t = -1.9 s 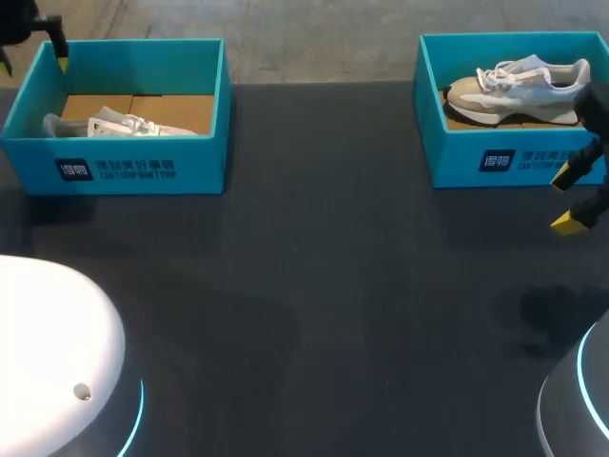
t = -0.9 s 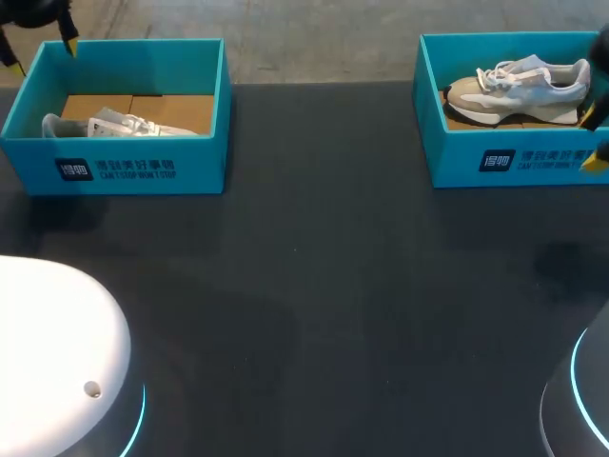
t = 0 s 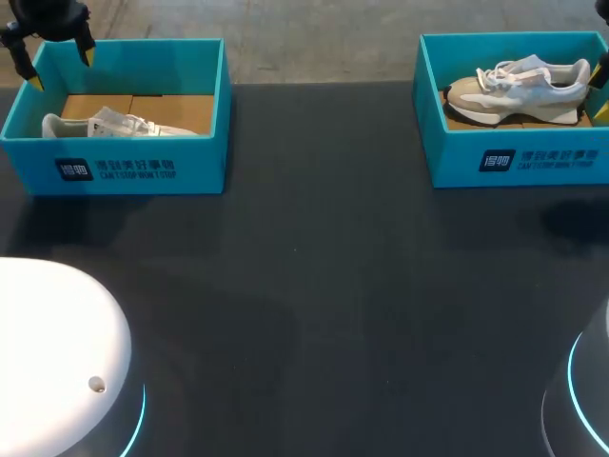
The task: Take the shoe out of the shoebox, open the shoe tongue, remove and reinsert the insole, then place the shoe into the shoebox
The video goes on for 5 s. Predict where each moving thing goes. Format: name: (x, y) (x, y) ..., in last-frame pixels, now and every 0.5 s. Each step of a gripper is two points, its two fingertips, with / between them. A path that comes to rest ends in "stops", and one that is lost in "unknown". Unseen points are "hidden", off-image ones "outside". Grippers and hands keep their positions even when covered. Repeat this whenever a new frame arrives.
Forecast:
robot's left gripper: (83, 65)/(41, 87) (83, 65)/(41, 86) (83, 65)/(41, 86) (83, 65)/(41, 86) (83, 65)/(41, 86) (83, 65)/(41, 86) (83, 83)/(36, 103) (88, 114)/(38, 132) (95, 132)/(45, 151) stops
robot's right gripper: (601, 121)/(594, 90) (601, 119)/(593, 90) outside outside outside outside outside (595, 53)/outside (597, 59)/outside (584, 64)/(605, 62) (577, 67)/(597, 66)

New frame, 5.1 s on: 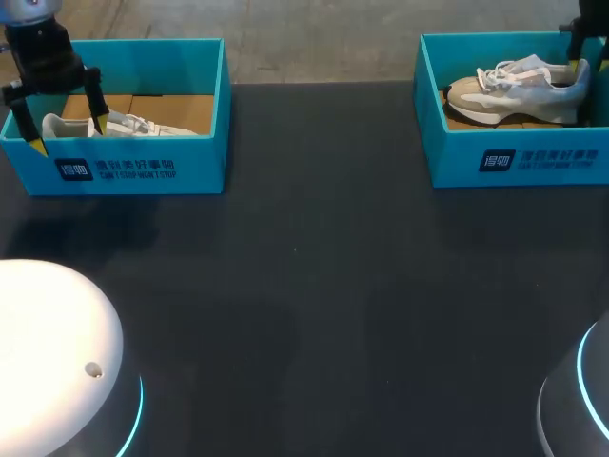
white and beige sneaker: (520, 92) (520, 92) (520, 92) (519, 93) (519, 93) (525, 89) (530, 81) (533, 55) (534, 37) (534, 24) (527, 21)
robot's right gripper: (576, 69)/(597, 68) (572, 78)/(594, 77) (569, 84)/(593, 83) (566, 94)/(594, 92) (569, 95)/(586, 94) (572, 94)/(578, 94) (585, 77)/(591, 77) (595, 49)/(601, 49) (603, 20)/outside (605, 3)/outside (603, 4)/outside

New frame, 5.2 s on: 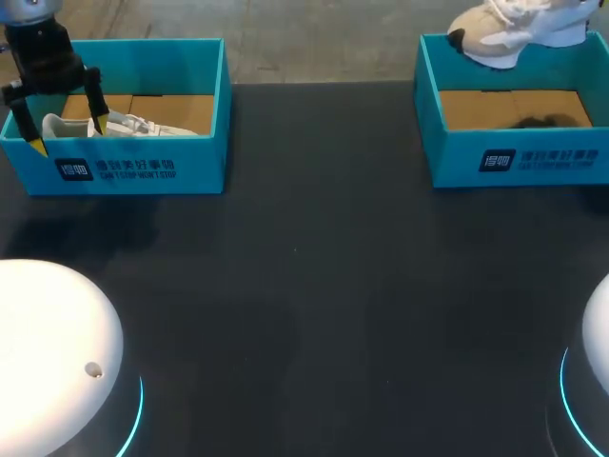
white and beige sneaker: (523, 20) (486, 42) (444, 77) (409, 116) (379, 161) (350, 207) (339, 244) (332, 271) (325, 280) stops
robot's right gripper: (593, 5)/(600, 4) (561, 22)/(568, 21) (526, 51)/(534, 50) (491, 93)/(499, 93) (459, 130)/(467, 130) (438, 176)/(446, 175) (425, 206)/(432, 205) (412, 235)/(419, 234) (401, 251)/(407, 250) (385, 250)/(412, 247) (368, 224)/(418, 211)

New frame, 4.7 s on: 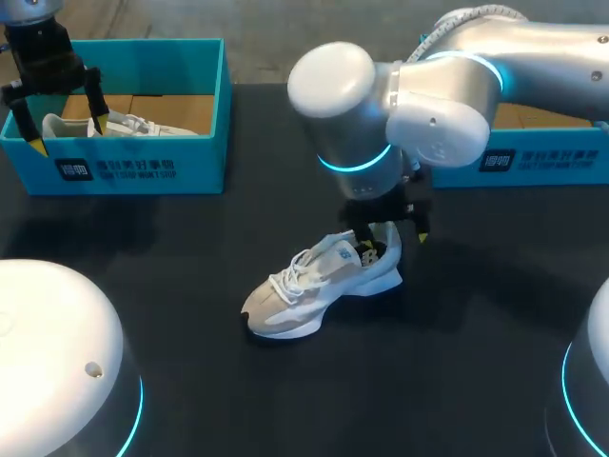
robot's right gripper: (377, 244)/(418, 239) (372, 218)/(421, 199) (384, 213)/(422, 181) (389, 211)/(426, 182) (389, 211)/(422, 178) (397, 207)/(408, 165) (417, 203)/(424, 160) (418, 203)/(424, 160) (445, 214)/(440, 173) (466, 226)/(458, 185) (469, 254)/(459, 211)

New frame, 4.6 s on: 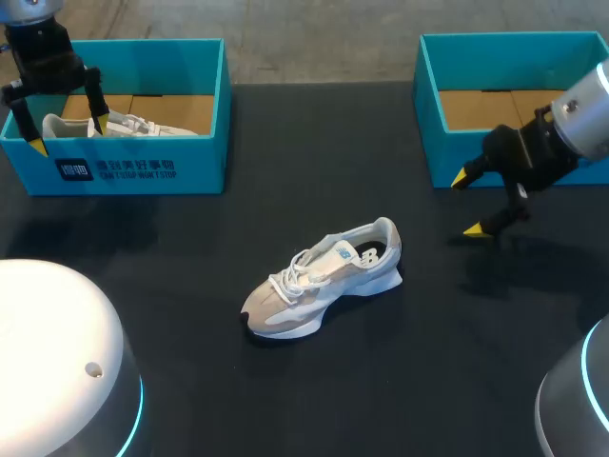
robot's right gripper: (468, 233)/(457, 190) (467, 257)/(459, 214) (471, 266)/(467, 222) (471, 267)/(467, 224) (471, 267)/(467, 224) (471, 267)/(467, 224) (474, 276)/(467, 233) (475, 276)/(466, 234) (453, 265)/(442, 223) (432, 252)/(416, 214) (423, 250)/(401, 215)

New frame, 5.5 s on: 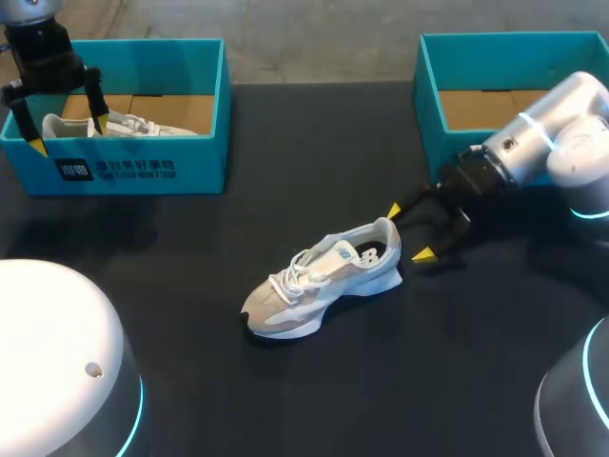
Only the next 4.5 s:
robot's right gripper: (413, 259)/(390, 225) (403, 265)/(378, 232) (394, 274)/(369, 241) (389, 276)/(365, 242) (383, 281)/(360, 247) (374, 282)/(356, 250) (367, 285)/(356, 253) (366, 293)/(364, 257) (373, 295)/(373, 259) (373, 295)/(372, 260)

